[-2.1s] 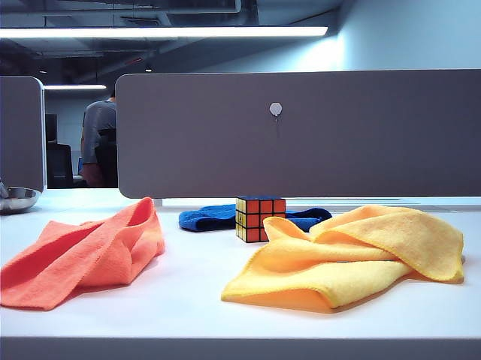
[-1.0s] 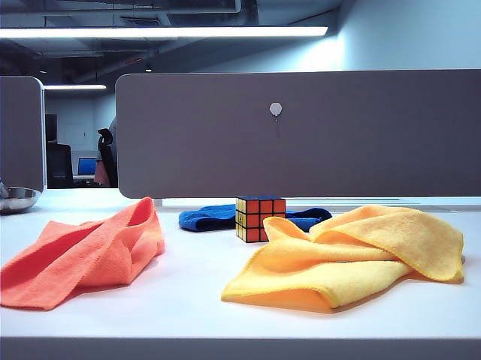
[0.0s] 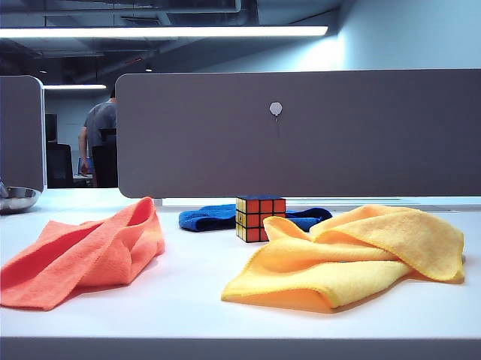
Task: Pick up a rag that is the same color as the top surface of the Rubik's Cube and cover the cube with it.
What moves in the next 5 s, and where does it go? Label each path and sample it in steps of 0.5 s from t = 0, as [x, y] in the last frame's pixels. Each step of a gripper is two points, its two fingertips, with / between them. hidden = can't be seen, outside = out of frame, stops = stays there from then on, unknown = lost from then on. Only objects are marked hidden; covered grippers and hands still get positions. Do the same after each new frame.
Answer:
blue rag: [251, 218] [251, 218] [251, 218] [251, 218] [251, 218] [251, 218] [251, 218] [251, 218] [246, 216] [237, 195] [230, 168]
robot's left gripper: outside outside outside outside outside [164, 105]/[179, 102] [169, 185]/[204, 185] [166, 209]/[204, 209] [186, 219]/[188, 219] [209, 164]/[211, 164] [231, 106]/[234, 105]
robot's right gripper: outside outside outside outside outside [393, 3]/[393, 3] [381, 15]/[381, 15] [378, 28]/[378, 28] [378, 29]/[378, 29] [377, 32]/[377, 32] [374, 39]/[374, 39]

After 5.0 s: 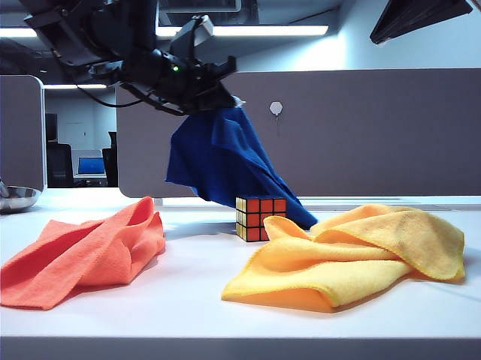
blue rag: [230, 167] [268, 185] [266, 193] [264, 192] [266, 202] [261, 206] [257, 203] [255, 205] stops
robot's left gripper: [232, 105]/[235, 105] [292, 126]/[294, 125] [279, 149]/[282, 148] [277, 143]/[281, 142] [281, 170]/[284, 169] [251, 192]/[266, 190] [243, 144]/[295, 130] [214, 144]/[267, 134] [184, 72]/[220, 65] [145, 28]/[147, 28] [115, 44]/[117, 44]
robot's right gripper: [373, 39]/[373, 39] [375, 45]/[375, 45] [375, 45]/[375, 45] [373, 43]/[373, 43] [373, 43]/[373, 43] [373, 42]/[373, 42] [373, 42]/[373, 42] [372, 42]/[372, 42] outside outside outside

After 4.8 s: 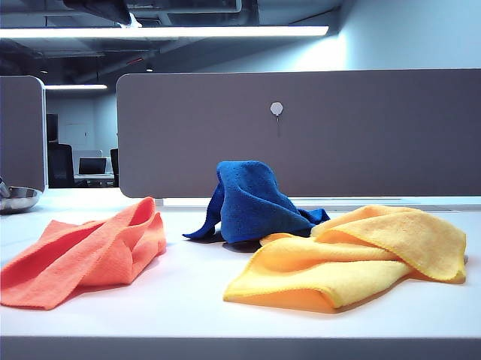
robot's left gripper: [126, 21]/[128, 21] [114, 68]/[117, 67] [95, 56]/[98, 56] [36, 32]/[40, 31] [2, 41]/[5, 40] outside outside outside outside outside outside

